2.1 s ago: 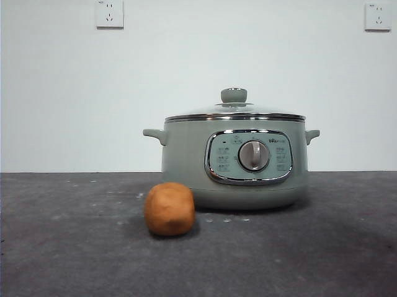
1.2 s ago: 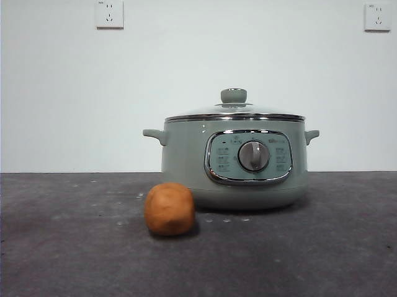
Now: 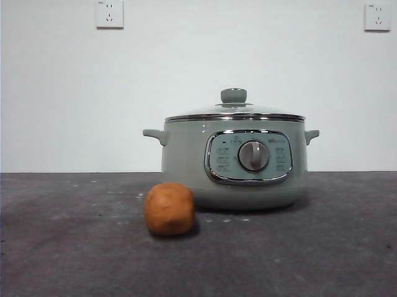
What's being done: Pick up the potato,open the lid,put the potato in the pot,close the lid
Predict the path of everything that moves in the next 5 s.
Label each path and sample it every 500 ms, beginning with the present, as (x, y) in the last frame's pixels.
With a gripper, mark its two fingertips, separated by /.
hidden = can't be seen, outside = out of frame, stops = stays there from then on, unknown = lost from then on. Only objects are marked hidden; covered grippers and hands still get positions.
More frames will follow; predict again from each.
orange-brown potato: (169, 209) (169, 209) (169, 209) (169, 209) (168, 209) (167, 207) (221, 39) hidden hidden hidden hidden
left gripper: outside outside outside outside outside outside outside (156, 21)/(186, 0) (203, 73)/(238, 63) (219, 101)/(254, 97) (223, 103)/(250, 101)
right gripper: outside outside (279, 0)/(324, 28) (183, 68)/(248, 108) (124, 175)/(201, 189) (141, 214)/(194, 208) (198, 42)/(254, 48) outside outside outside outside

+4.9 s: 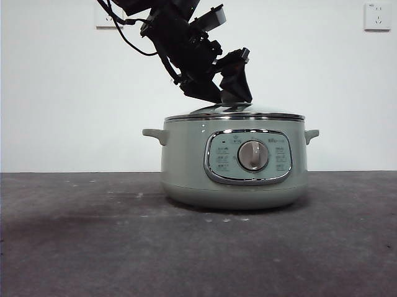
glass lid with green knob: (234, 108) (233, 106) (203, 46) (140, 1) hidden hidden hidden hidden hidden (105, 5) (141, 31)
left gripper: (223, 103)/(251, 101) (223, 101)/(249, 99) (191, 33)/(219, 30) outside outside outside outside outside outside outside outside
right gripper: outside outside outside outside outside (208, 70)/(240, 72) (218, 143)/(247, 141) (226, 152)/(257, 150) (218, 138)/(262, 138) outside outside

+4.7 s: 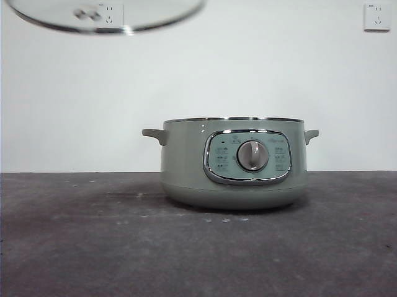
glass lid with green knob: (105, 5) (172, 55) (219, 93) (227, 104) (231, 104) (234, 106) stops
left gripper: outside outside (208, 82)/(235, 79) (216, 96)/(242, 94) (220, 96)/(246, 94) (223, 99)/(249, 97) (224, 101)/(250, 100) (223, 102)/(250, 101) (221, 103)/(251, 102) (222, 83)/(251, 77) (207, 30)/(237, 19)

